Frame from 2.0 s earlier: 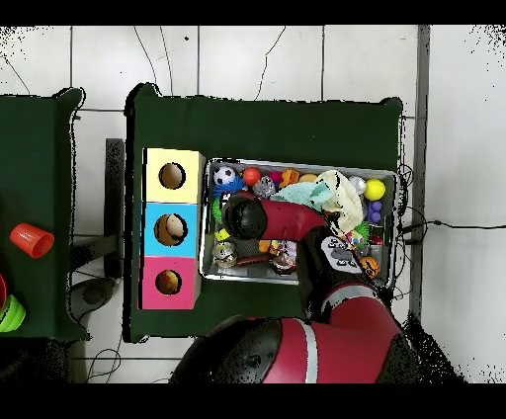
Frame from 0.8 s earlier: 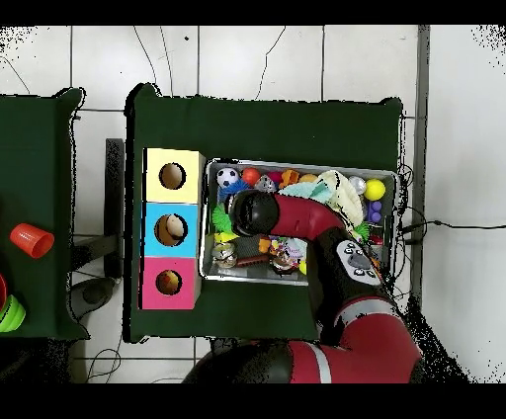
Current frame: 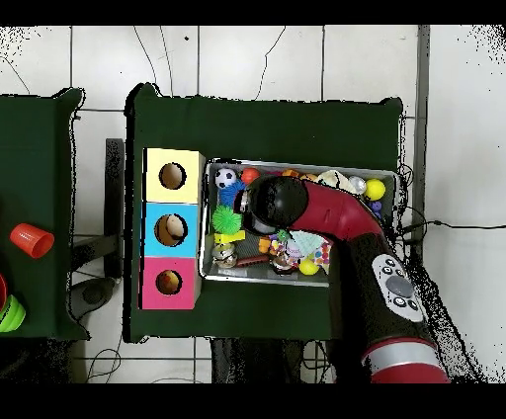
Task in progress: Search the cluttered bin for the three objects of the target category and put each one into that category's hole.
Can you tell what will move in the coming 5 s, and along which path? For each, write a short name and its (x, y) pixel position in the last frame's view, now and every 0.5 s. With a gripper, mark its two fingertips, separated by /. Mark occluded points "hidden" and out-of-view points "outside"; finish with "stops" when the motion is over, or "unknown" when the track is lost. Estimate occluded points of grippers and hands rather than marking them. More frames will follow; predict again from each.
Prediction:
mint green cloth: (302, 213) (302, 213) (302, 213) (302, 213) (302, 213) (303, 215) (303, 215) (300, 215) (289, 213) (265, 203) (244, 195)
gripper: (247, 204)/(262, 208) (260, 199)/(275, 203) (293, 193)/(308, 196) (311, 188)/(326, 191) (311, 195)/(326, 198) (315, 196)/(315, 196) (315, 196)/(315, 196) (304, 192)/(304, 192) (265, 190)/(265, 190) (230, 188)/(230, 188) (205, 194)/(205, 194)

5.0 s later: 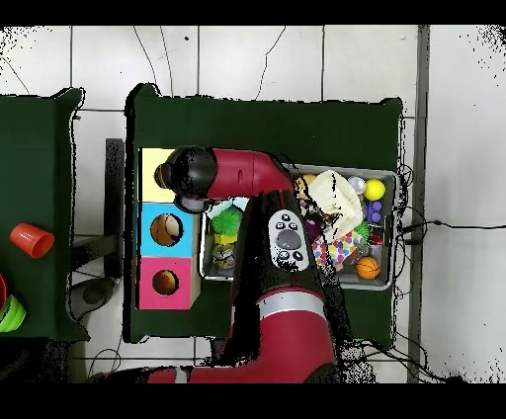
gripper: (205, 193)/(205, 193) (207, 195)/(207, 195) (208, 194)/(208, 194) (211, 185)/(225, 191) (212, 184)/(226, 191) (227, 178)/(242, 185) (276, 173)/(289, 184) (328, 188)/(341, 200) (341, 196)/(353, 207) (325, 197)/(337, 207) (312, 199)/(325, 207)

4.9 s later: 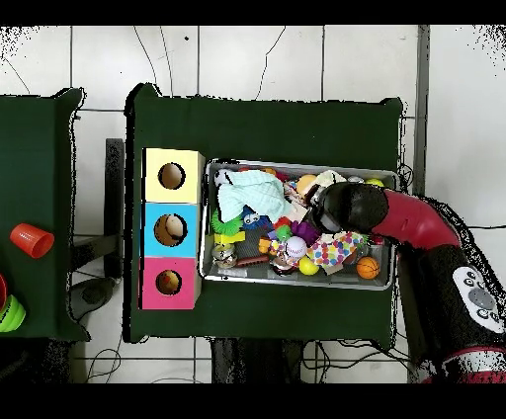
cream cloth: (338, 202) (338, 202) (336, 202) (335, 202) (336, 201) (341, 199) (344, 199) (347, 199) stops
gripper: (313, 198)/(326, 207) (301, 200)/(314, 208) (299, 203)/(311, 211) (303, 205)/(315, 212) (308, 199)/(320, 206) (304, 190)/(316, 196) (305, 190)/(317, 196) (305, 190)/(316, 195) (306, 190)/(317, 195) (310, 191)/(323, 193) (333, 186)/(348, 185)

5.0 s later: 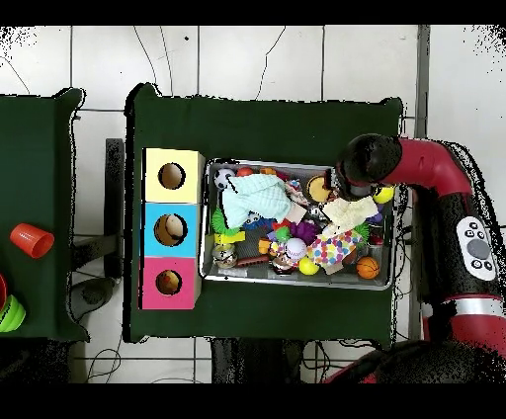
cream cloth: (349, 200) (357, 203) (359, 203) (356, 205) (353, 205) (342, 200) (335, 197) (337, 197) (339, 194) stops
gripper: (333, 186)/(348, 185) (359, 177)/(375, 177) (365, 181)/(380, 181) (357, 172)/(372, 172) (343, 178)/(358, 178) (298, 184)/(314, 183) (275, 191)/(290, 190) (284, 195)/(300, 195) (293, 199)/(309, 199) (294, 204)/(309, 204) (295, 208)/(310, 209)

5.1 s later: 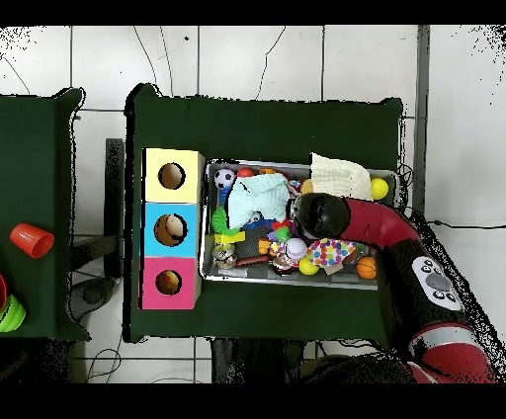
cream cloth: (340, 193) (340, 193) (341, 193) (344, 193) (347, 194) (353, 195) (357, 196) stops
toy hamburger: (313, 190) (313, 190) (315, 189) (319, 187) (321, 186) (324, 185) (327, 184) (326, 184) (326, 184) (326, 185) (326, 188)
gripper: (295, 207)/(309, 208) (295, 206)/(309, 207) (303, 200)/(317, 202) (310, 193)/(323, 195) (310, 193)/(324, 196) (316, 195)/(329, 198) (316, 196)/(328, 199) (314, 196)/(325, 199) (316, 196)/(327, 199) (323, 194)/(337, 194) (344, 186)/(360, 185)

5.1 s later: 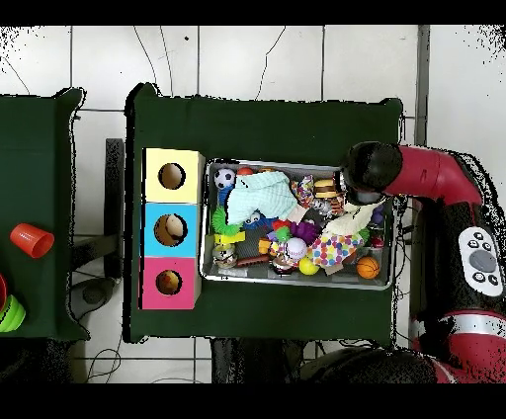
cream cloth: (359, 198) (357, 199) (356, 199) (356, 199) (355, 199) (354, 199) (353, 199) (349, 198) (336, 198) (305, 202) (255, 211)
toy hamburger: (326, 189) (324, 189) (324, 189) (324, 189) (323, 188) (322, 187) (319, 186) (316, 184) hidden hidden (316, 187)
gripper: (346, 185)/(361, 183) (345, 186)/(361, 184) (344, 192)/(360, 190) (344, 192)/(360, 190) (338, 194)/(353, 192) (345, 191)/(345, 191) (343, 193)/(343, 193) (336, 190)/(336, 190) (314, 187)/(314, 187) (284, 198)/(284, 198) (240, 213)/(240, 213)

